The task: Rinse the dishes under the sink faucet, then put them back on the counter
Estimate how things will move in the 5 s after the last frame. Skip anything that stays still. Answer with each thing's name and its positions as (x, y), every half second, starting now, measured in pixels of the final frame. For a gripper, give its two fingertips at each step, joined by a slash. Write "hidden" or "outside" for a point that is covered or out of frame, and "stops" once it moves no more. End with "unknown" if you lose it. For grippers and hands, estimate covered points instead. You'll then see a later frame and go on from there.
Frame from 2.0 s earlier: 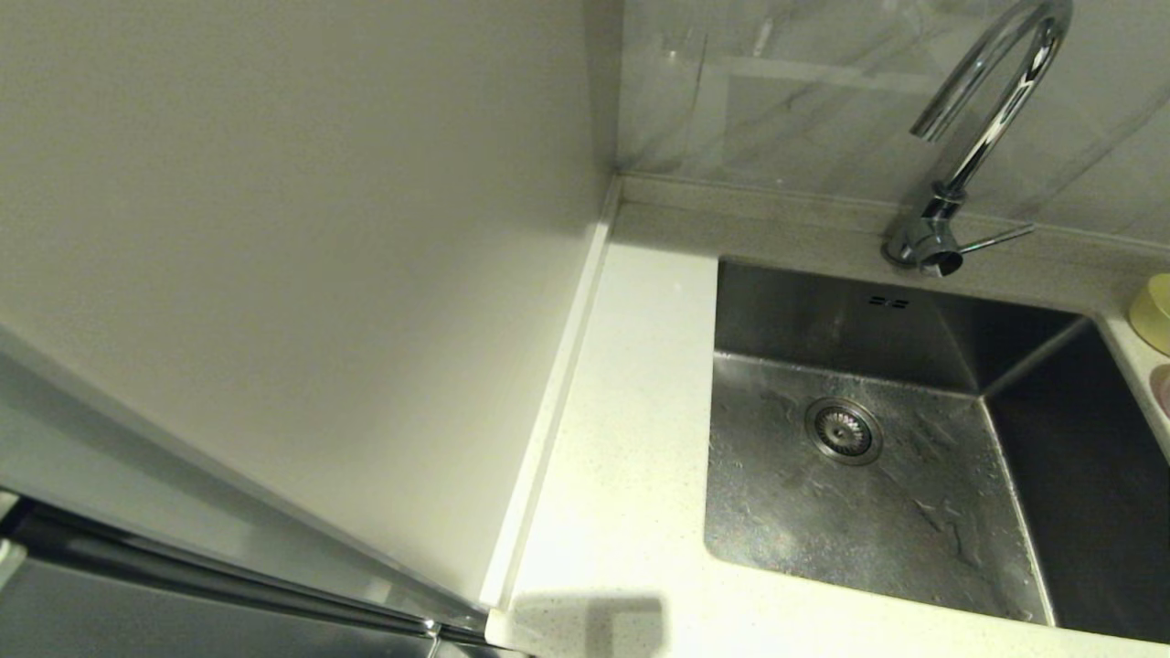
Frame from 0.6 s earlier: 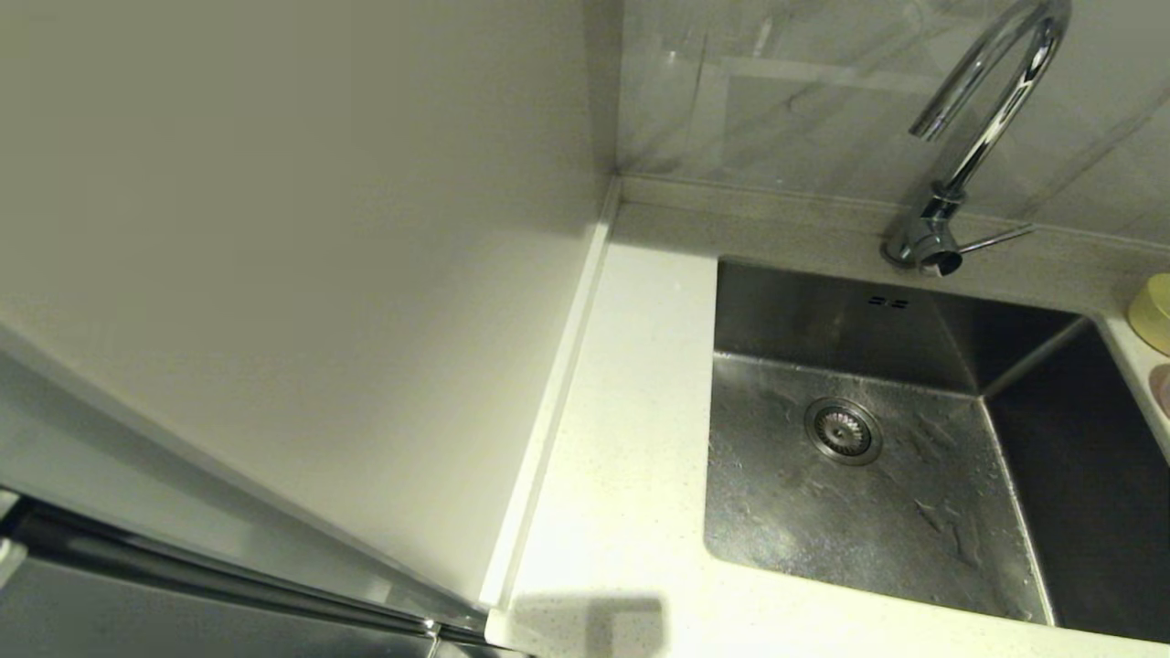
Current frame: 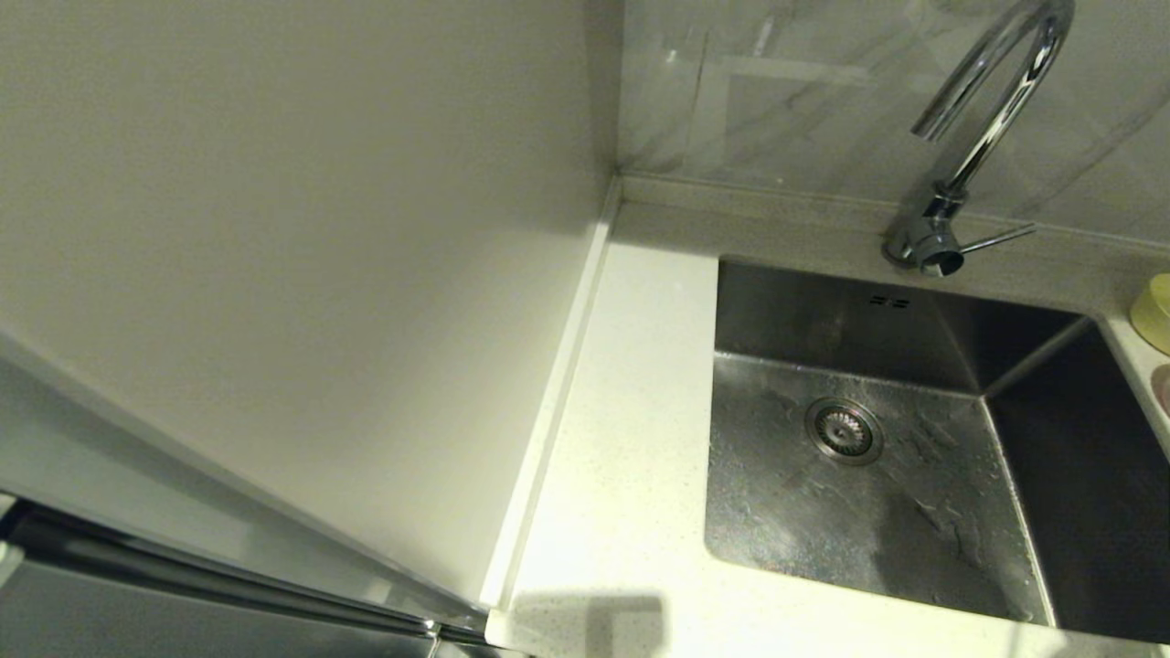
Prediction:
yellow bowl: (1166, 316) (1166, 316) (1166, 316) (1166, 316) (1166, 316) (1166, 316) (1166, 316) (1166, 317) (1166, 319) (1164, 296) (1159, 343)
robot's right gripper: outside outside outside outside outside (1131, 332)/outside (1106, 322)/outside (1119, 325)/(1165, 324) (1145, 322)/(1148, 322) (1122, 283)/(1125, 283) (1116, 304)/(1118, 304)

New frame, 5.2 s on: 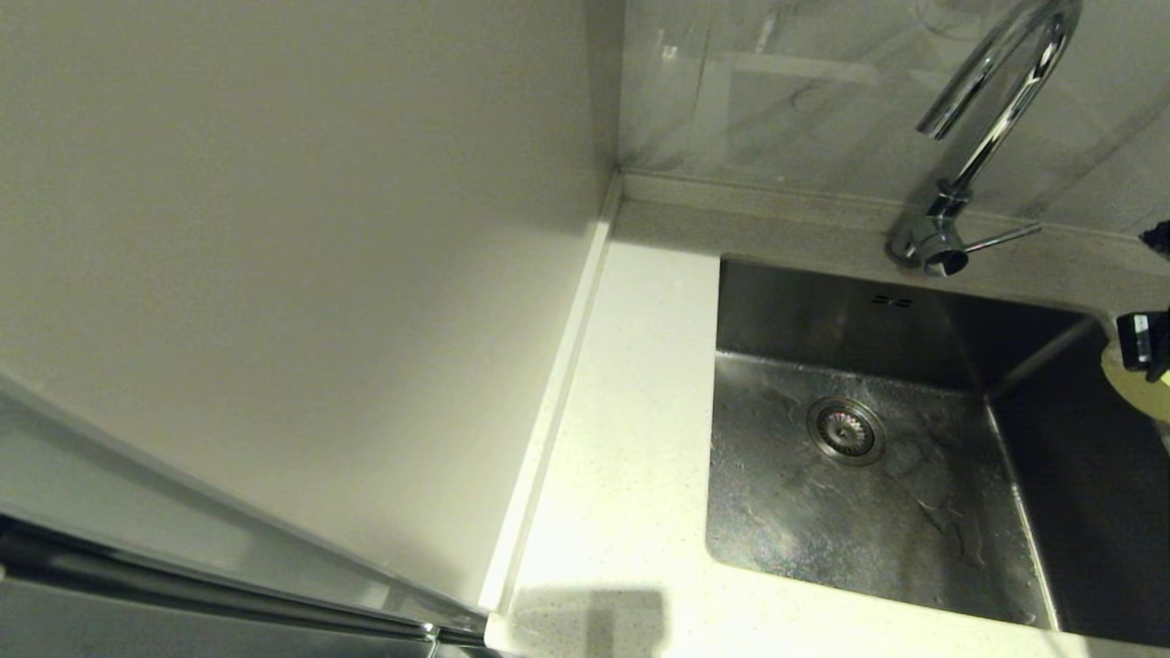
yellow bowl: (1157, 378) (1116, 448) (1049, 470) (982, 434) (935, 450) (908, 421) (929, 410) (954, 407) stops
robot's right gripper: (1116, 362)/(1118, 361) (1070, 448)/(1072, 448) (996, 481)/(998, 480) (940, 464)/(941, 462) (896, 483)/(897, 481) (861, 451)/(862, 450) (899, 428)/(901, 427) (932, 437)/(934, 436) (928, 427)/(929, 426) stops

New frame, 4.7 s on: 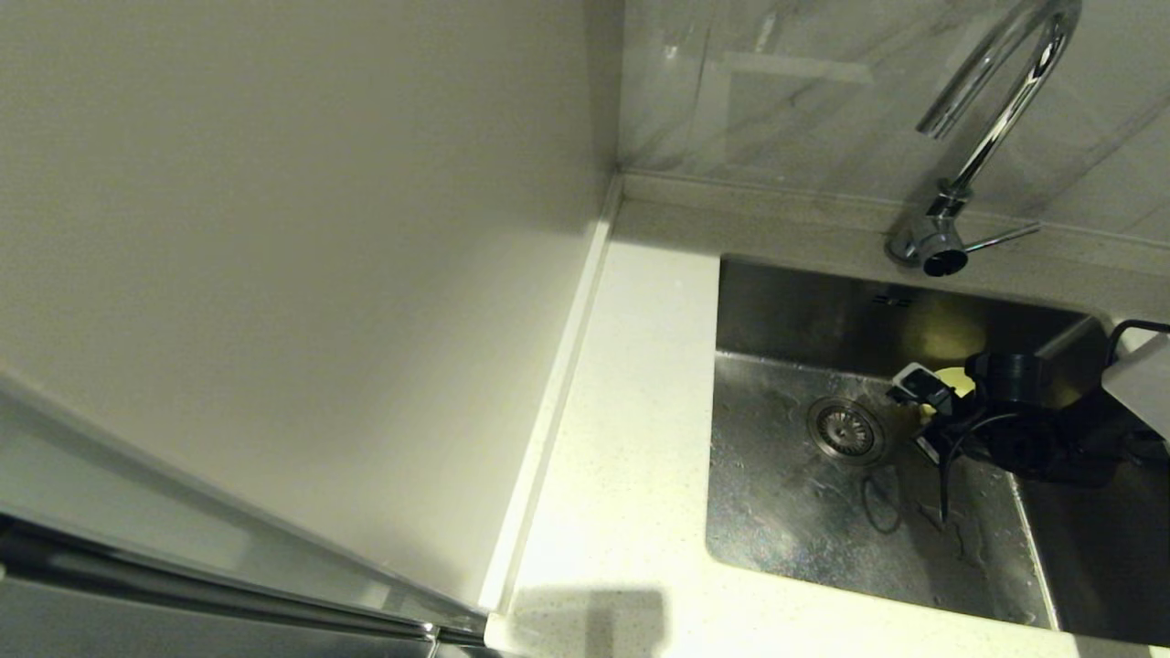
robot's right gripper: (927, 428)/(928, 427) (919, 435)/(934, 425) (911, 438)/(949, 412) (938, 426)/(998, 401) (1006, 408)/(1089, 392) (1108, 370)/outside outside (1157, 401)/outside (1165, 412)/outside (1167, 435)/outside outside

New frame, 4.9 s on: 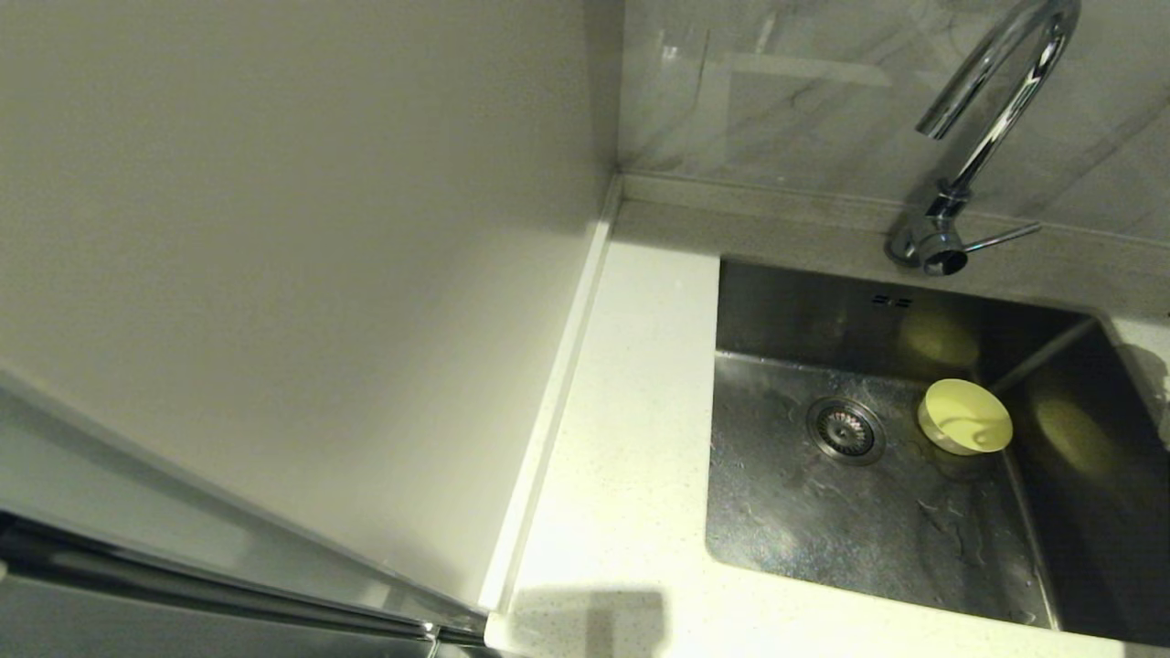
pink bowl: hidden hidden hidden hidden (1152, 446) (1074, 437) (984, 421) (913, 408) (864, 404) (855, 409) (846, 415)
robot's right gripper: (1168, 446)/outside outside outside outside (1117, 459)/(1119, 459) (1026, 467)/(1029, 466) (933, 449)/(935, 448) (864, 451)/(866, 450) (828, 433)/(829, 432) (824, 434)/(825, 433) (807, 447)/(809, 446)

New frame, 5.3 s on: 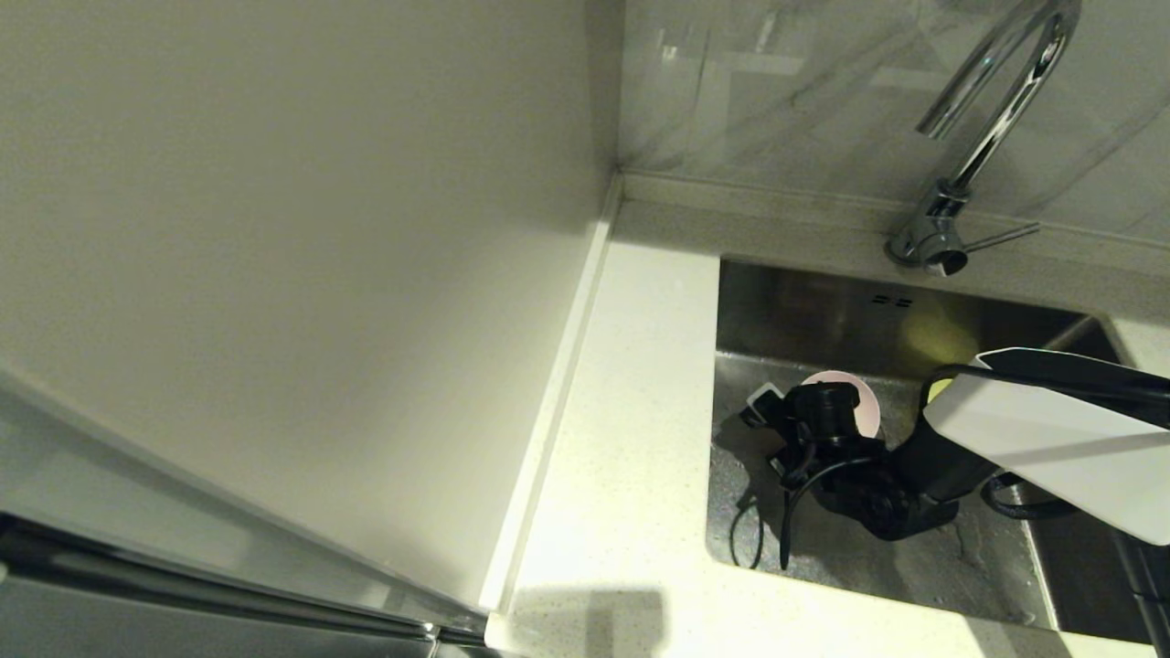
robot's right gripper: (799, 440)/(800, 439) (798, 441)/(799, 440) (790, 447)/(809, 433) (785, 434)/(827, 406) (814, 412)/(872, 380) (957, 388)/(1048, 356) outside outside outside outside outside

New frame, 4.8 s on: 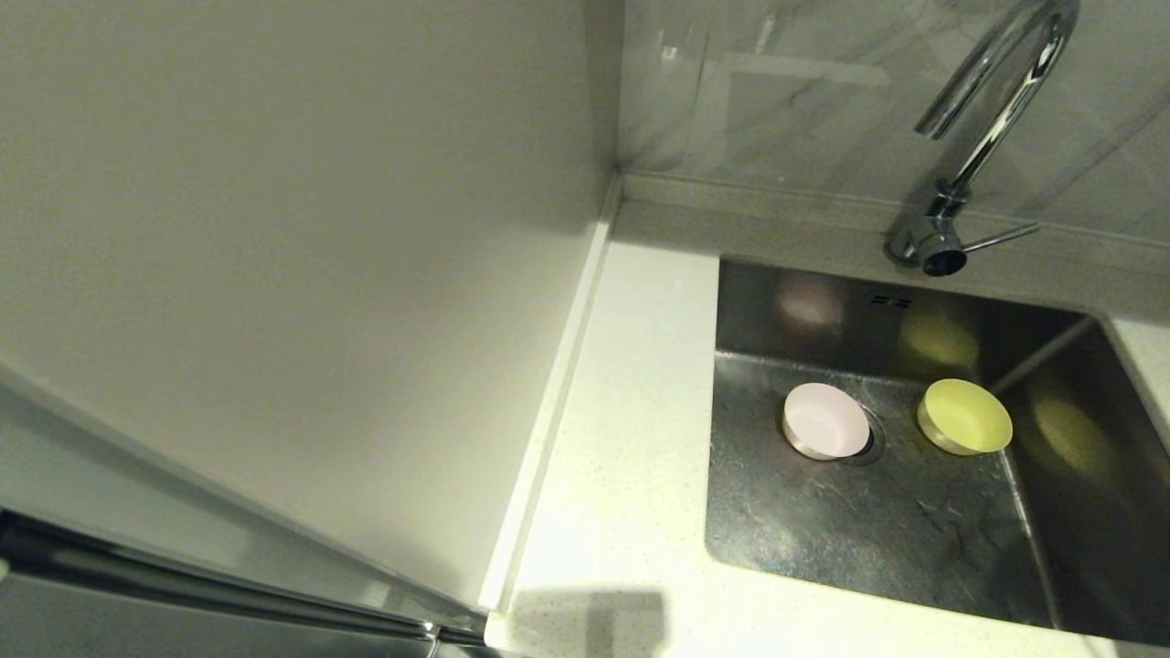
pale blue bowl: hidden hidden hidden (1144, 451) (1053, 461) (994, 478) (967, 474) (982, 478) (993, 485) (984, 491) (981, 492)
robot's right gripper: outside outside outside (1093, 481)/(1097, 480) (985, 492)/(988, 491) (938, 496)/(940, 495) (913, 488)/(916, 487) (929, 490)/(931, 490) (939, 495)/(941, 495) (924, 502)/(967, 489) (954, 487)/(1023, 468)

